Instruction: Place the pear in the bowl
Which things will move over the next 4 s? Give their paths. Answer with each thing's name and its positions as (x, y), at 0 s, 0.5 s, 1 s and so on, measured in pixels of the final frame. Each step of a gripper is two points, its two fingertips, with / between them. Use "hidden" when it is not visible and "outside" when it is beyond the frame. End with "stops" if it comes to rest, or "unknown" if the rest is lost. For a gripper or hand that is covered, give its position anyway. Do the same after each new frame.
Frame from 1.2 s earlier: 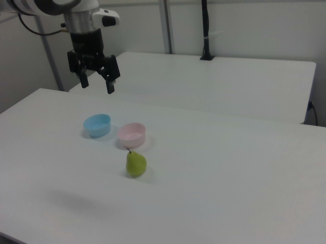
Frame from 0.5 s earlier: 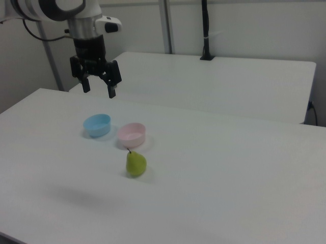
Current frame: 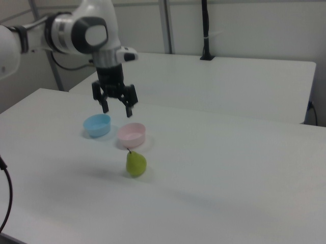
green pear: (136, 164) (135, 164) (134, 163) (132, 149) (129, 135) (127, 126) (128, 127) (130, 129) (131, 130)
gripper: (129, 116)/(108, 112) (144, 142)/(124, 141) (144, 162)/(125, 162) (143, 161)/(127, 161) (138, 137)/(123, 136) (135, 126)/(123, 123) (138, 132)/(123, 128) (132, 114)/(115, 109) (118, 110)/(98, 104)

